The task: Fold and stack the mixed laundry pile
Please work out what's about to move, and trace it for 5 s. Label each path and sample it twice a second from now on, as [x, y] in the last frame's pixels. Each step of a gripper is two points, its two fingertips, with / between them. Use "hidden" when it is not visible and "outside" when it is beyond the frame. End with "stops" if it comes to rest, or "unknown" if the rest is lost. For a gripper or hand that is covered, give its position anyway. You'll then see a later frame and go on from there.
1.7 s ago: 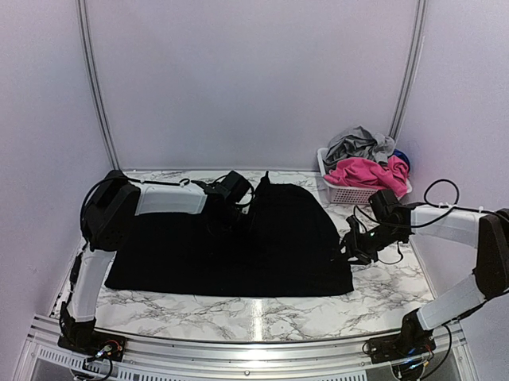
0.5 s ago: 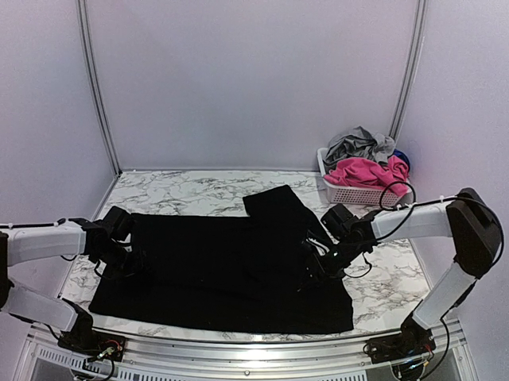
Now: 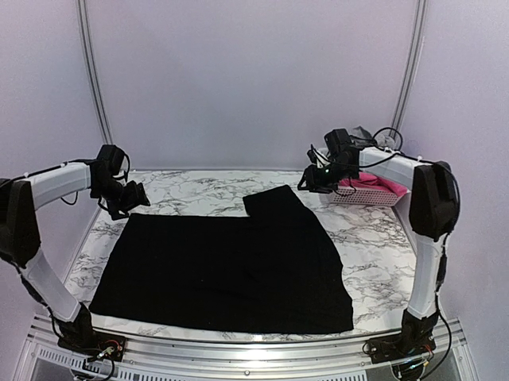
black T-shirt: [231, 268] [231, 268] [231, 267] [233, 262] [234, 261] [234, 259] [235, 259] [234, 257] [233, 257] [232, 265] [230, 259]
robot's left gripper: [130, 215]/[149, 204] [126, 203]/[144, 194] [121, 208]/[138, 200] [126, 215]/[137, 210] [134, 210]/[139, 208] [133, 210]/[141, 206] [137, 209]/[137, 209] [135, 200]/[135, 200] [126, 202]/[126, 202] [123, 234]/[123, 234] [123, 217]/[123, 217]
robot's right gripper: [298, 189]/[309, 191] [295, 199]/[306, 199] [293, 200]/[293, 200] [295, 195]/[295, 195] [294, 194]/[295, 194] [296, 189]/[296, 189] [295, 189]/[295, 189] [298, 169]/[298, 169] [304, 181]/[304, 181] [304, 238]/[304, 238] [305, 209]/[306, 209]

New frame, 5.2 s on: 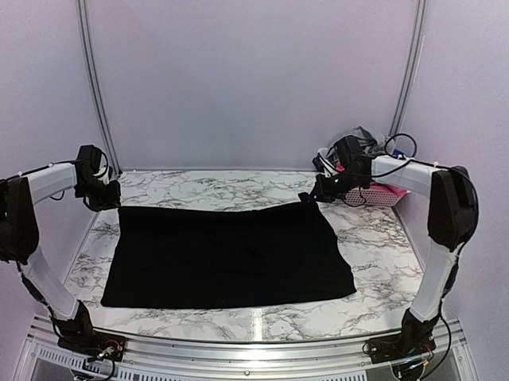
black T-shirt: [228, 257] [229, 265] [230, 266] stops
robot's left gripper: [119, 205]/[119, 205] [113, 221]/[113, 221] [115, 237]/[115, 237] [116, 239]/[116, 239] [104, 236]/[117, 235] [129, 223]/[139, 223] [140, 238]/[150, 238] [142, 232]/[153, 233] stops
robot's right gripper: [309, 199]/[310, 199] [318, 232]/[318, 232] [319, 236]/[320, 236] [323, 242]/[323, 242] [321, 247]/[331, 247] [300, 223]/[309, 222] [300, 265]/[308, 263] [304, 219]/[315, 220] [297, 234]/[306, 235] [295, 236]/[296, 236] [280, 258]/[281, 258]

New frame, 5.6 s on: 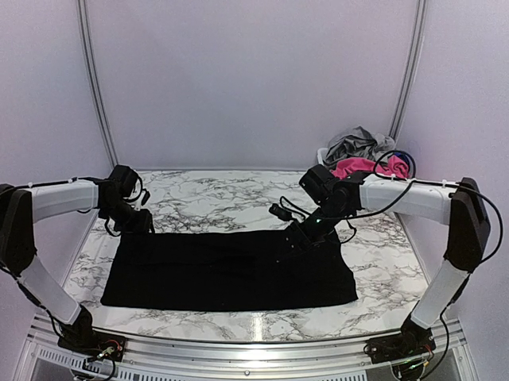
black T-shirt: [230, 271] [230, 271] [224, 256] stops
robot's left gripper: [142, 233]/[154, 233] [172, 238]/[182, 239] [168, 231]/[176, 231] [162, 221]/[172, 221] [210, 233]/[218, 236] [254, 267]/[259, 270] [248, 270]/[256, 274] [191, 211]/[217, 213] [181, 212]/[206, 211] [259, 231]/[276, 241] [290, 243]/[303, 255]
robot's right gripper: [277, 258]/[285, 256] [287, 260]/[296, 260] [280, 241]/[289, 241] [296, 257]/[305, 256] [298, 267]/[300, 266] [297, 256]/[297, 256] [293, 256]/[293, 256] [293, 241]/[306, 238] [305, 226]/[318, 227] [317, 218]/[328, 222] [312, 217]/[322, 222]

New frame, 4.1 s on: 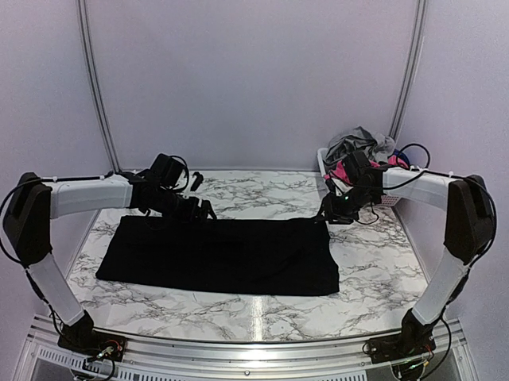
black T-shirt: [222, 256] [222, 256] [222, 256] [222, 256] [222, 256] [222, 256] [221, 254] [207, 245] [196, 238] [199, 242] [214, 251]
robot's left gripper: [193, 218]/[216, 220] [276, 233]/[292, 246] [294, 249]/[302, 257] [293, 275]/[293, 275] [283, 255]/[291, 266] [198, 213]/[223, 214] [160, 223]/[184, 216] [137, 252]/[158, 246] [137, 238]/[156, 236] [142, 253]/[146, 254] [194, 282]/[195, 283]
robot's right gripper: [315, 220]/[327, 222] [315, 219]/[326, 224] [313, 218]/[323, 223] [315, 218]/[322, 222] [323, 224]/[324, 225] [314, 206]/[324, 209] [275, 256]/[285, 256] [261, 213]/[270, 212] [260, 187]/[272, 186] [237, 231]/[246, 230] [269, 210]/[278, 209]

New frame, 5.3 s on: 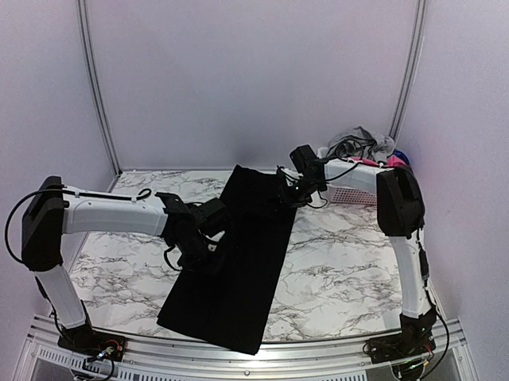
black T-shirt: [237, 262] [237, 262] [256, 256] [262, 254] [262, 254] [262, 254] [262, 254] [263, 259] [263, 262] [263, 236] [263, 228]
robot's left gripper: [210, 277]/[215, 279] [204, 263]/[206, 264] [241, 284]/[242, 285] [205, 256]/[237, 252] [190, 312]/[207, 309] [206, 324]/[217, 322] [213, 326]/[220, 324] [223, 337]/[223, 337] [224, 324]/[224, 324] [231, 252]/[231, 252] [232, 220]/[232, 220]
robot's right gripper: [275, 208]/[285, 207] [258, 245]/[268, 243] [285, 223]/[293, 222] [285, 230]/[297, 229] [308, 304]/[321, 305] [307, 321]/[317, 323] [305, 323]/[309, 325] [310, 325]/[310, 325] [315, 316]/[315, 316] [310, 244]/[310, 244] [298, 215]/[299, 215]

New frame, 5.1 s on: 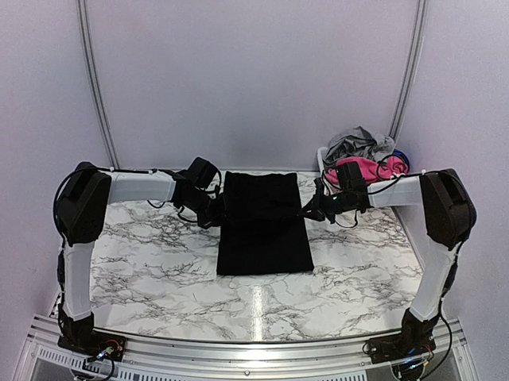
black T-shirt: [263, 225] [264, 224] [264, 224] [264, 223] [264, 223] [264, 223] [264, 230] [263, 244] [262, 238] [260, 235] [254, 258]
robot's left gripper: [231, 223]/[231, 223] [213, 217]/[228, 210] [239, 225]/[248, 222] [216, 213]/[228, 207] [208, 248]/[223, 243] [211, 269]/[224, 265] [221, 269]/[221, 269] [215, 284]/[215, 284] [223, 214]/[223, 214] [224, 241]/[224, 241] [206, 247]/[206, 247]
robot's right gripper: [300, 213]/[300, 213] [302, 206]/[310, 213] [281, 221]/[285, 224] [286, 227]/[290, 230] [308, 249]/[316, 253] [310, 262]/[317, 266] [306, 265]/[306, 265] [316, 274]/[316, 274] [303, 213]/[304, 213] [296, 239]/[296, 239] [304, 246]/[304, 246]

